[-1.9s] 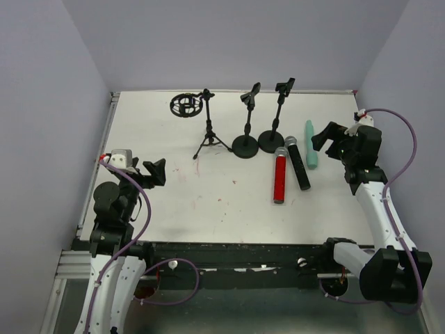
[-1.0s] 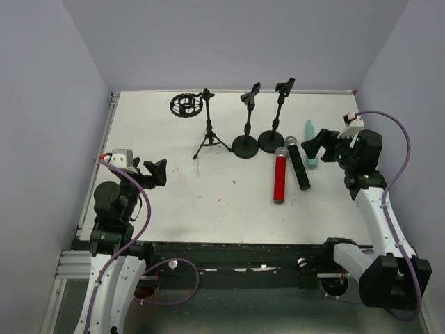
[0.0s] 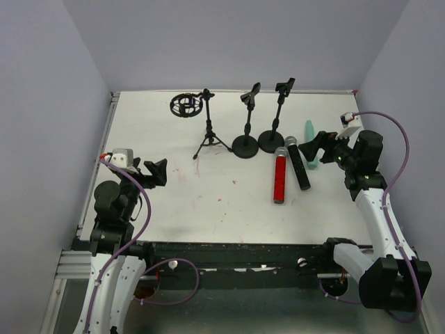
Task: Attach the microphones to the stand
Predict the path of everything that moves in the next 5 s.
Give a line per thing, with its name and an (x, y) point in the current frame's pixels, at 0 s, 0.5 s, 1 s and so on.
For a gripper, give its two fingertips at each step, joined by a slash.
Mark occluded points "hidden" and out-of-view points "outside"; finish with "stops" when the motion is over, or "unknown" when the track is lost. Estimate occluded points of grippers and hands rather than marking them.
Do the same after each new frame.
black microphone with silver head: (298, 163) (298, 163) (298, 163) (298, 163) (298, 163) (298, 163) (299, 159) (302, 144) (287, 151) (286, 156) (286, 161)
robot's left gripper: (141, 157)/(166, 159) (142, 157)/(166, 159) (142, 156)/(166, 157) (152, 159)/(173, 160) (161, 170)/(179, 169) (161, 172)/(179, 172) (162, 174)/(179, 173) (180, 176)/(190, 179) (218, 183)/(226, 187) (258, 162)/(270, 167) (277, 153)/(288, 157)
robot's right gripper: (300, 145)/(319, 143) (299, 146)/(319, 144) (300, 146)/(319, 144) (294, 155)/(312, 150) (291, 166)/(308, 163) (291, 176)/(307, 173) (296, 173)/(305, 172) (299, 156)/(308, 155) (288, 168)/(293, 162) (285, 180)/(287, 173) (285, 182)/(287, 175)

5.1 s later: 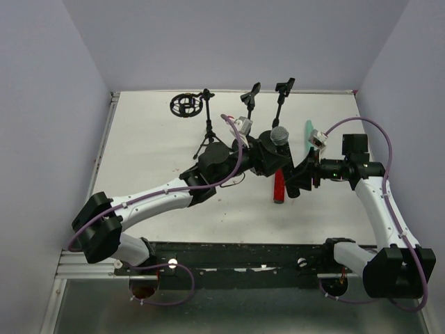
black microphone with silver head: (286, 161) (283, 164) (283, 164) (282, 164) (222, 147) (173, 77) (181, 72) (183, 73) (185, 73) (186, 72) (186, 78)
robot's left gripper: (277, 152)/(288, 157) (267, 151)/(282, 155) (275, 148)/(287, 152) (277, 151)/(285, 153) (218, 133)/(228, 137) (163, 63)/(178, 66) (172, 51)/(187, 55) (178, 56)/(191, 60) (176, 55)/(189, 59) (181, 56)/(194, 60) (181, 55)/(193, 58)

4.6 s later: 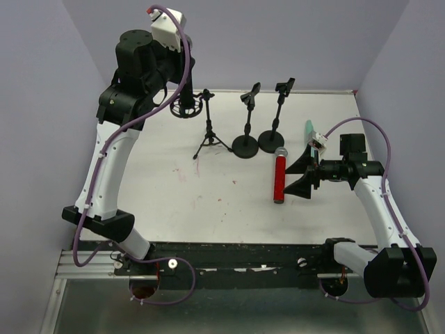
black microphone with silver head: (186, 72) (186, 79) (186, 89) (185, 103) (184, 91) (180, 102) (143, 151) (126, 183) (120, 195) (114, 202) (122, 198)
black tripod stand with ring shock mount: (202, 122) (200, 128) (197, 135) (191, 148) (189, 164) (193, 200) (194, 207) (194, 207) (193, 207) (198, 207) (204, 192)
robot's left gripper: (181, 56)/(194, 60) (180, 56)/(192, 59) (187, 74)/(199, 77) (190, 82)/(201, 85) (189, 69)/(200, 72) (188, 79)/(199, 82) (142, 124)/(155, 127) (117, 164)/(129, 165) (113, 173)/(126, 174) (112, 177)/(124, 180) (109, 179)/(120, 186)
robot's right gripper: (283, 189)/(285, 172) (283, 190)/(285, 172) (283, 189)/(285, 172) (283, 189)/(285, 172) (283, 190)/(285, 172) (283, 196)/(284, 175) (242, 218)/(228, 198) (209, 232)/(196, 221) (201, 228)/(191, 220) (198, 225)/(196, 224) (197, 196)/(196, 195)

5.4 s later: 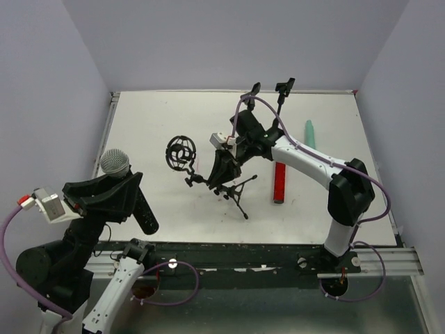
black microphone with silver head: (131, 191) (144, 179) (162, 149) (189, 125) (216, 106) (238, 90) (239, 94) (237, 99) stops
black tripod stand with ring shock mount: (209, 177) (220, 174) (233, 168) (235, 169) (238, 170) stops
robot's left gripper: (130, 164)/(140, 171) (146, 152)/(155, 158) (166, 121)/(175, 127) (212, 78)/(220, 87) (236, 65)/(245, 74) (245, 64)/(254, 72) (246, 70)/(255, 78) (241, 73)/(250, 82) (238, 78)/(247, 88) stops
robot's right gripper: (208, 188)/(207, 186) (224, 187)/(221, 183) (233, 191)/(229, 185) (241, 194)/(232, 182) (245, 197)/(236, 183) stops

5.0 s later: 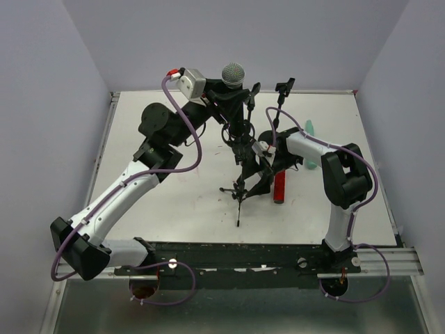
black microphone with silver head: (235, 102) (234, 100) (234, 99) (237, 96) (238, 99) (237, 105) (236, 112) (238, 123) (238, 130) (239, 126) (237, 117)
black tripod stand with ring shock mount: (240, 170) (238, 170) (238, 169) (240, 169) (241, 168) (241, 168) (241, 168) (241, 168) (241, 167) (241, 165) (240, 155)
robot's left gripper: (239, 80)/(248, 89) (241, 77)/(251, 84) (236, 82)/(245, 91) (240, 77)/(250, 85) (241, 81)/(250, 90) (245, 80)/(254, 88) (237, 86)/(246, 94) (242, 104)/(251, 111) (240, 119)/(248, 126) (228, 108)/(245, 120) (203, 138)/(220, 150)
robot's right gripper: (246, 196)/(237, 182) (246, 196)/(237, 182) (246, 196)/(237, 182) (246, 196)/(237, 182) (246, 196)/(237, 182) (246, 196)/(237, 182) (246, 196)/(237, 182) (246, 196)/(237, 182) (246, 197)/(237, 182) (252, 194)/(241, 175) (256, 190)/(247, 171)

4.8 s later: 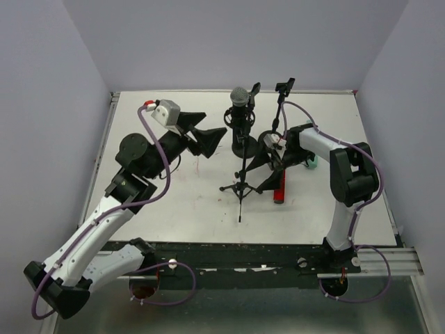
black microphone with silver head: (239, 120) (234, 113) (230, 109) (230, 109) (230, 109) (230, 109) (230, 109) (219, 109) (196, 107) (192, 104) (192, 106)
black tripod stand with ring shock mount: (241, 161) (238, 146) (236, 136) (236, 136) (236, 136) (236, 136) (236, 136) (224, 141) (198, 150) stops
robot's left gripper: (206, 113)/(226, 127) (210, 172)/(225, 181) (211, 161)/(228, 165) (225, 129)/(238, 128) (233, 126)/(242, 125) (235, 120)/(243, 118) (236, 120)/(241, 118) (235, 122)/(235, 122) (197, 136)/(197, 136) (195, 140)/(195, 140) (200, 148)/(200, 148)
robot's right gripper: (255, 190)/(246, 171) (257, 200)/(248, 183) (255, 199)/(248, 180) (257, 187)/(253, 167) (261, 184)/(258, 164) (262, 184)/(259, 164) (264, 183)/(261, 163) (266, 182)/(263, 163) (267, 181)/(263, 161) (246, 177)/(244, 158) (208, 160)/(214, 142)

